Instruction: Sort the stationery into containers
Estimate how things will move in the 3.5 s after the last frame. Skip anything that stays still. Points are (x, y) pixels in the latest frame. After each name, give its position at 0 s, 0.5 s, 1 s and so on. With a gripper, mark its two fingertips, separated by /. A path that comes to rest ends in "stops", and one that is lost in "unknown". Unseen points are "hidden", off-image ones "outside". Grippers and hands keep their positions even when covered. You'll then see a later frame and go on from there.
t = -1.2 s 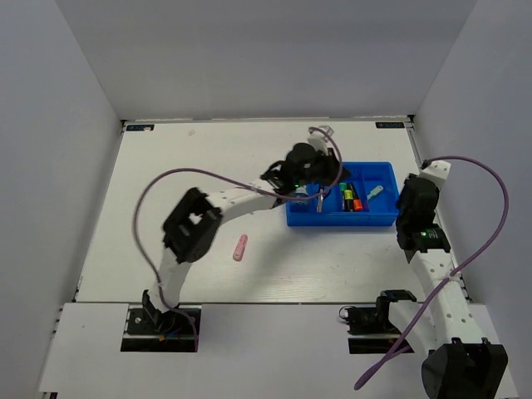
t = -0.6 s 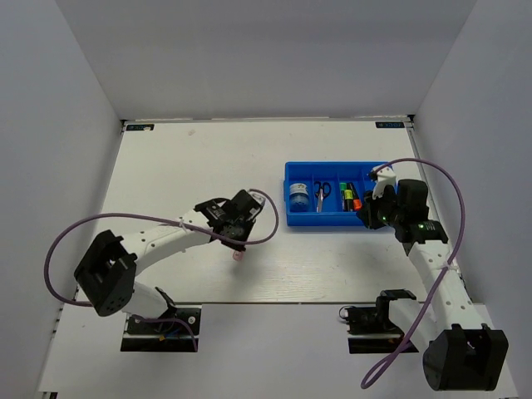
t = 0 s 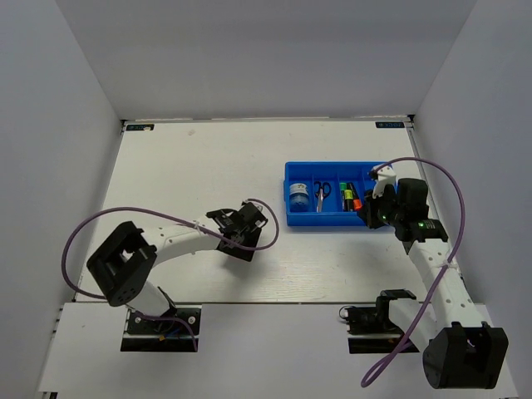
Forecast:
pink correction tape pen: hidden (244, 245) (298, 219) (351, 183) (384, 164) (378, 177) (377, 185) (372, 185)
robot's left gripper: (230, 250)/(247, 257) (240, 247)/(247, 249) (290, 224)/(296, 228) (363, 177)/(368, 180) (386, 165)/(392, 167) (373, 181)/(385, 183) (376, 183)/(376, 183) (253, 181)/(280, 186)
robot's right gripper: (359, 212)/(360, 212) (361, 212)/(362, 211) (369, 205)/(369, 205) (416, 199)/(416, 199) (424, 197)/(424, 197) (427, 198)/(427, 198) (428, 199)/(428, 199) (378, 198)/(407, 201)

